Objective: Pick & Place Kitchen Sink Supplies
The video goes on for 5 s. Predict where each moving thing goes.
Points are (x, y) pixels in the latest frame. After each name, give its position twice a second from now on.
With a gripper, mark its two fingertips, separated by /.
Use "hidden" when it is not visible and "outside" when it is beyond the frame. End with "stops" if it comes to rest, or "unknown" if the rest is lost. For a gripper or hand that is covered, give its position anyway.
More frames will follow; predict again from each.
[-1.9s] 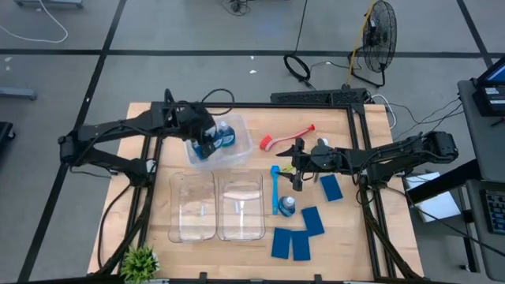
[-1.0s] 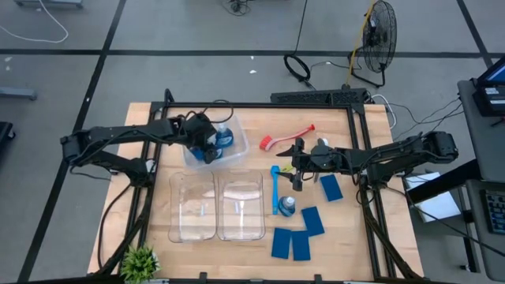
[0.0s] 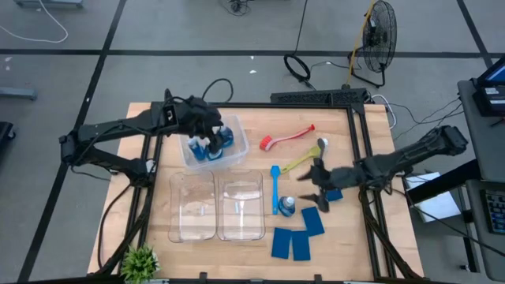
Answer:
blue dish soap bottle: (286, 206) (286, 206) (286, 205) (285, 200) (283, 195) (282, 193) (282, 193) (282, 191) (269, 188) stops
robot's left gripper: (224, 124)/(231, 137) (226, 129)/(232, 142) (226, 129)/(232, 142) (226, 128)/(232, 142) (226, 128)/(232, 142) (226, 128)/(232, 142) (226, 129)/(232, 142) (232, 131)/(237, 143) (261, 164)/(260, 181) (273, 178)/(270, 194) (272, 181)/(271, 190)
robot's right gripper: (300, 198)/(299, 183) (314, 242)/(305, 229) (295, 234)/(290, 221) (292, 215)/(292, 202) (294, 206)/(296, 192) (285, 204)/(285, 191) (281, 201)/(281, 191) (277, 195)/(277, 190) (268, 191)/(269, 185) stops

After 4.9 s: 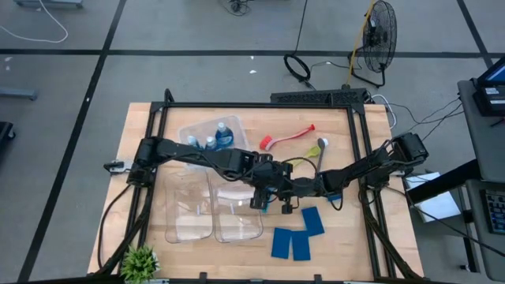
blue dish soap bottle: (267, 189) (262, 185) (241, 148) (238, 147) (235, 146) stops
robot's left gripper: (272, 180)/(271, 192) (266, 172)/(265, 181) (248, 139)/(249, 148) (231, 126)/(234, 134) (235, 137)/(237, 144) (235, 141)/(237, 148) (233, 137)/(238, 151) (241, 126)/(245, 143) (237, 140)/(238, 159) (232, 136)/(235, 153) (232, 137)/(236, 154)
robot's right gripper: (267, 191)/(267, 185) (264, 193)/(265, 180) (266, 194)/(268, 179) (268, 195)/(269, 181) (268, 195)/(269, 181) (268, 195)/(269, 181) (268, 195)/(269, 181) (271, 193)/(272, 179) (285, 162)/(288, 149) (287, 141)/(290, 130) (289, 147)/(291, 138)

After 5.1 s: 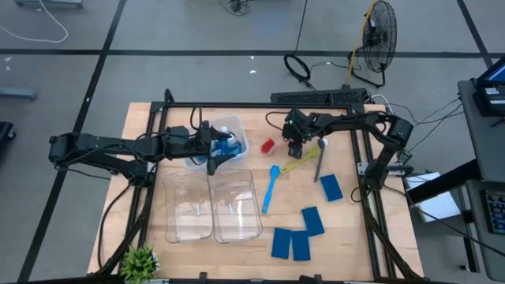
red dish brush: (286, 141) (290, 145) (293, 156) (291, 165) (282, 170) (255, 177) (206, 181) (190, 200) (195, 201) (201, 201) (205, 202)
gray dish brush: (320, 159) (321, 184) (320, 190) stops
blue sponge: (331, 188) (336, 192) (339, 195) stops
robot's left gripper: (232, 137)/(236, 154) (233, 136)/(236, 153) (242, 140)/(245, 156) (274, 162)/(273, 180) (290, 170)/(290, 182) (261, 173)/(262, 177) (209, 197)/(212, 199) (192, 212)/(196, 213) (189, 211)/(199, 213) (200, 193)/(209, 201) (205, 195)/(212, 204)
robot's right gripper: (290, 146)/(291, 140) (286, 140)/(286, 139) (272, 157)/(272, 156) (277, 171)/(277, 170) (276, 176)/(275, 175) (278, 180)/(276, 173) (287, 177)/(286, 168) (293, 177)/(291, 167) stops

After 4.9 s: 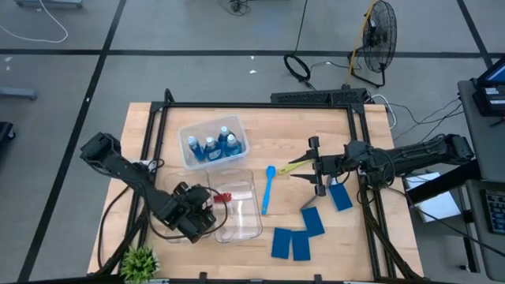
red dish brush: (205, 202) (205, 201) (205, 201) (200, 206) (196, 211) (195, 214) stops
robot's left gripper: (203, 195)/(210, 204) (206, 198)/(209, 202) (209, 199)/(209, 199) (204, 204)/(204, 204) (192, 204)/(192, 204) (188, 205)/(194, 206) (205, 188)/(210, 196) (231, 213)/(232, 219) (244, 192)/(245, 198) (243, 187)/(244, 193) (243, 188)/(244, 192)
robot's right gripper: (290, 174)/(289, 164) (290, 175)/(289, 165) (290, 175)/(289, 165) (290, 174)/(289, 165) (290, 174)/(289, 165) (290, 174)/(289, 165) (288, 169)/(288, 159) (309, 177)/(310, 163) (319, 197)/(317, 183) (321, 197)/(319, 186) (318, 187)/(318, 186)

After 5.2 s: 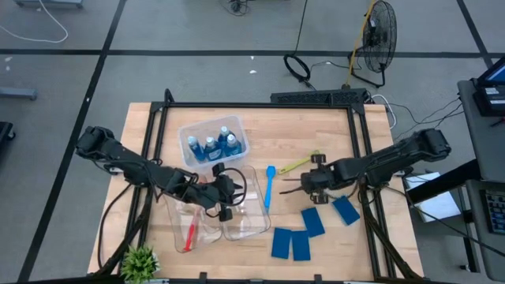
gray dish brush: (309, 181) (290, 181) (284, 181) (281, 181) (253, 186) (213, 198) (203, 210) (203, 214) (205, 216) stops
robot's left gripper: (244, 187)/(245, 192) (252, 179)/(253, 183) (269, 171)/(272, 187) (278, 170)/(278, 181) (259, 171)/(259, 171) (210, 193)/(210, 193) (205, 204)/(207, 206) (203, 202)/(208, 208) (204, 195)/(211, 205) (205, 190)/(213, 200) (206, 190)/(213, 200)
robot's right gripper: (310, 180)/(310, 179) (277, 182)/(277, 182) (273, 180)/(273, 179) (273, 180)/(273, 179) (273, 183)/(273, 177) (274, 185)/(273, 175) (273, 185)/(273, 175) (276, 175)/(277, 164) (296, 165)/(298, 155) (307, 165)/(308, 156) (309, 161)/(310, 160)

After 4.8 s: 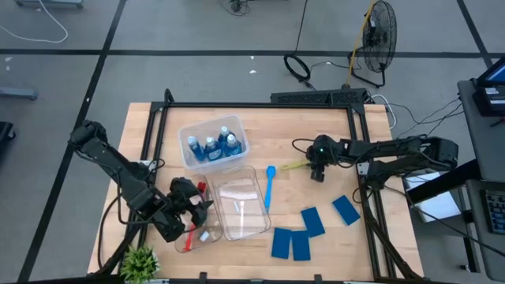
green dish brush: (303, 163) (301, 155) (290, 172) (290, 189) (290, 189) (288, 190) (246, 194) (209, 210) (204, 220) (210, 223) (213, 226)
robot's left gripper: (205, 190)/(213, 200) (206, 189)/(214, 199) (230, 176)/(237, 189) (273, 183)/(274, 199) (278, 185)/(277, 196) (285, 191)/(285, 192) (255, 182)/(255, 182) (208, 204)/(208, 204) (201, 211)/(202, 214) (198, 205)/(203, 214) (198, 197)/(206, 210)
robot's right gripper: (309, 163)/(310, 158) (300, 158)/(301, 156) (285, 173)/(284, 171) (287, 192)/(286, 191) (287, 192)/(286, 190) (287, 193)/(286, 190) (288, 196)/(284, 187) (288, 196)/(284, 187) (288, 195)/(284, 186) (283, 180)/(284, 168) (271, 172)/(275, 161)

